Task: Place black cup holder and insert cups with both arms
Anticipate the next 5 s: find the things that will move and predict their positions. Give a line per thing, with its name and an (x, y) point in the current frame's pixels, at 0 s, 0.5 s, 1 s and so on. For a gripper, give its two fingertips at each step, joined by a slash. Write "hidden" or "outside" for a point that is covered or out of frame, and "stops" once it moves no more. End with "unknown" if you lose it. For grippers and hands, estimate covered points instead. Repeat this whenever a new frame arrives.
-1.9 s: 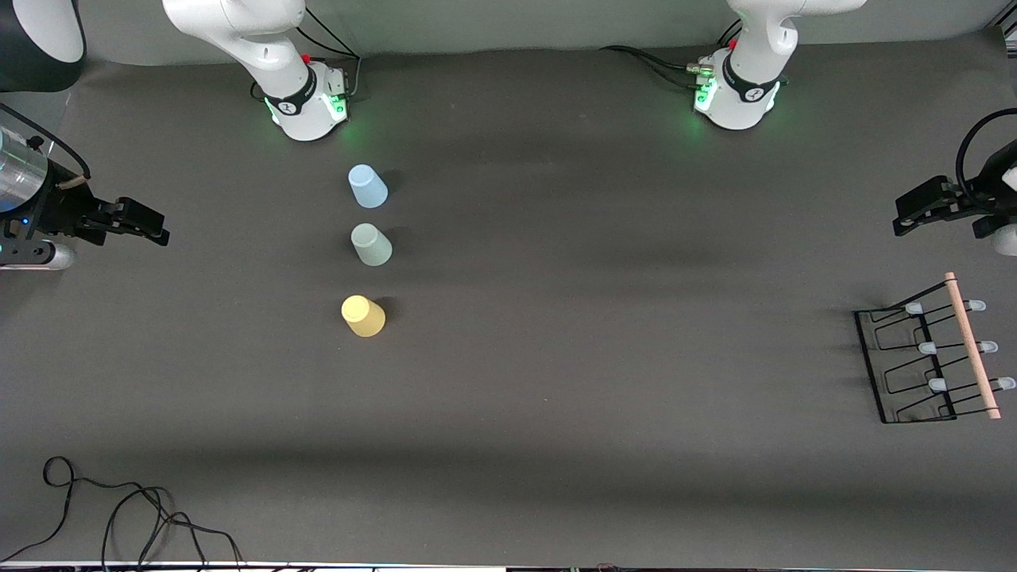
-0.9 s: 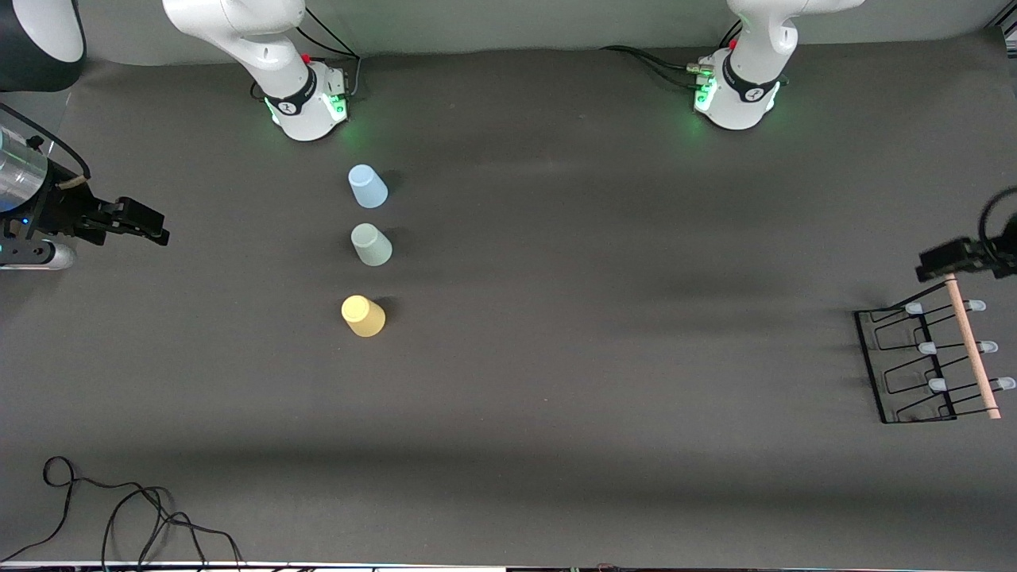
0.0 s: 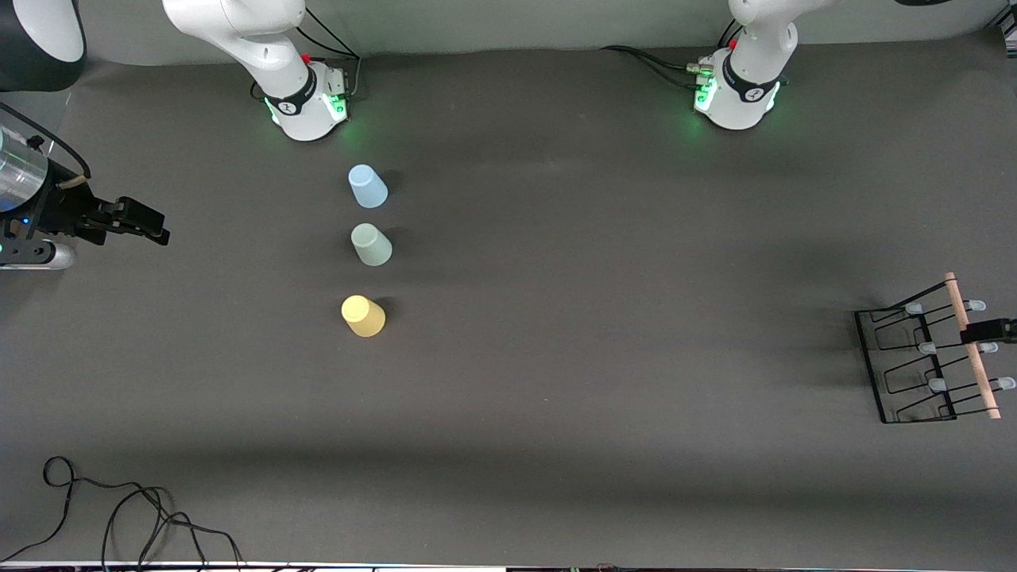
black wire cup holder with wooden handle: (931, 353) (931, 353) (931, 351) (913, 340) (802, 317) (692, 295) (595, 271) (546, 256) (537, 254) stops
robot's left gripper: (966, 338)/outside (950, 352)/(983, 353) (960, 351)/(969, 352) (943, 340)/(952, 341) (835, 331)/(845, 331) (718, 307)/(727, 307) (589, 262)/(597, 262) (534, 239)/(542, 239) (530, 239)/(541, 238) (522, 248)/(565, 245) (657, 278)/(714, 268)
robot's right gripper: (107, 239)/(165, 240) (107, 239)/(165, 239) (107, 239)/(165, 239) (107, 239)/(165, 239) (107, 239)/(165, 239) (107, 239)/(165, 239) (107, 239)/(166, 239) (108, 238)/(166, 239) (108, 238)/(166, 238) (172, 229)/(227, 233) (255, 227)/(303, 233)

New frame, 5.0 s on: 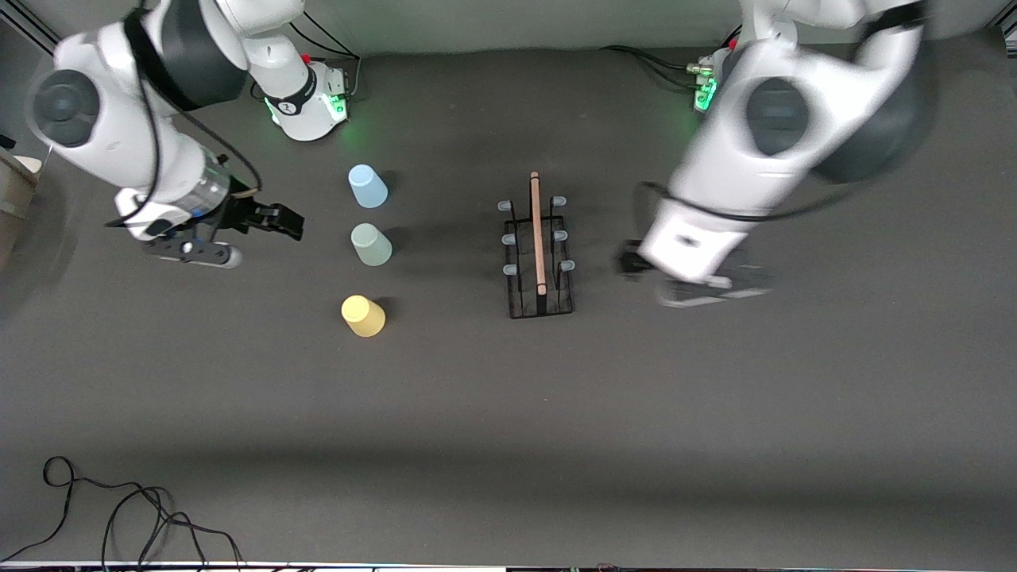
pale green cup: (370, 245) (370, 245) (370, 245) (370, 245) (368, 240) (365, 235) (363, 230) (407, 214) (474, 198) (493, 193) (497, 201)
robot's left gripper: (637, 276)/(693, 266) (821, 286)/(881, 278) (857, 253)/(922, 253) (863, 233)/(929, 234) (859, 238)/(924, 239) (861, 244)/(926, 244) (862, 244)/(926, 243) (867, 244)/(931, 243) stops
robot's right gripper: (251, 228)/(299, 234) (298, 219)/(341, 224) (319, 231)/(358, 235) (344, 239)/(382, 244) (346, 240)/(382, 246) (353, 245)/(379, 249) (344, 227)/(371, 232) (382, 207)/(410, 215) (456, 189)/(485, 200) (476, 184)/(504, 194) (479, 192)/(507, 203)

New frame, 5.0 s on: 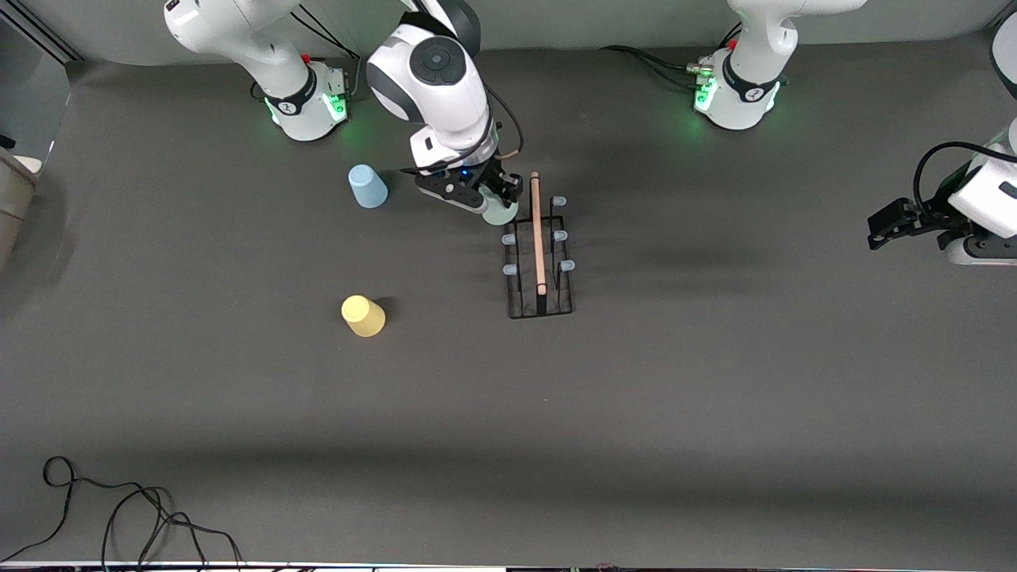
yellow cup: (362, 316) (362, 316) (362, 316) (362, 316) (362, 316) (362, 316) (362, 316) (362, 316) (364, 315) (403, 292) (447, 275)
robot's left gripper: (873, 244)/(938, 244) (875, 244)/(940, 244) (880, 217)/(948, 219) (879, 213)/(948, 215) (880, 214)/(949, 216) (879, 216)/(948, 218) (883, 218)/(951, 219) stops
robot's right gripper: (480, 193)/(507, 204) (486, 197)/(514, 208) (480, 194)/(519, 210) (469, 210)/(509, 225) (393, 266)/(437, 276) (321, 303)/(366, 308) (328, 317)/(370, 321) (333, 311)/(373, 314) (345, 307)/(373, 309) (355, 281)/(386, 286) (434, 255)/(465, 265)

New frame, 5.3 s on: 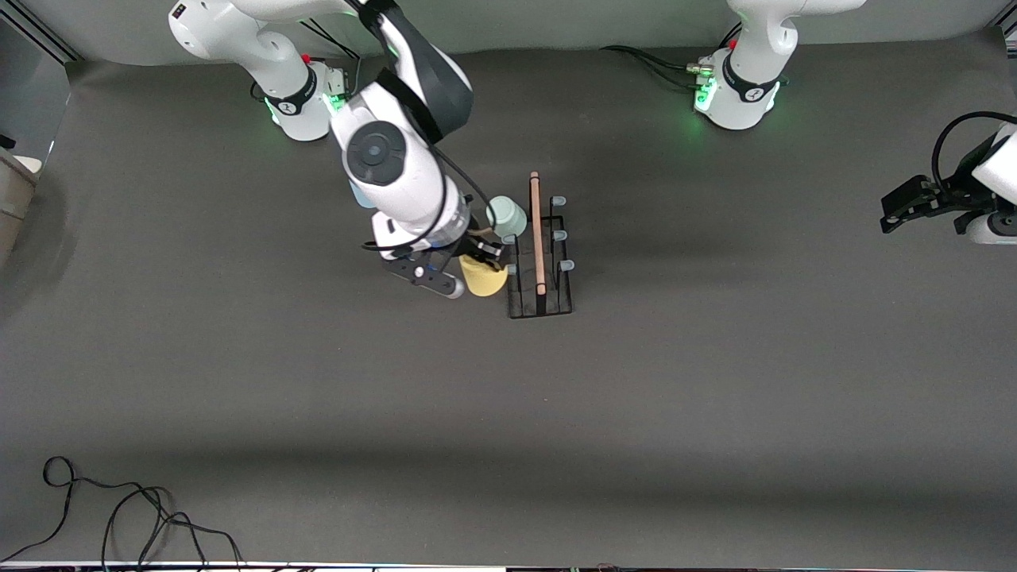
yellow cup: (481, 272) (501, 279) stops
robot's left gripper: (886, 227)/(955, 228) (886, 228)/(954, 229) (886, 232)/(954, 233) (889, 229)/(957, 229) (887, 225)/(955, 224) (850, 230)/(917, 232) (844, 241)/(910, 244) (868, 239)/(934, 242) (861, 237)/(928, 241) stops
robot's right gripper: (466, 254)/(497, 266) (491, 262)/(521, 274) (496, 265)/(525, 276) (492, 265)/(529, 280) (460, 265)/(503, 281) (305, 228)/(359, 238) (150, 215)/(208, 221) (122, 218)/(182, 227) (129, 224)/(190, 232) (137, 228)/(197, 235) (129, 228)/(186, 235)

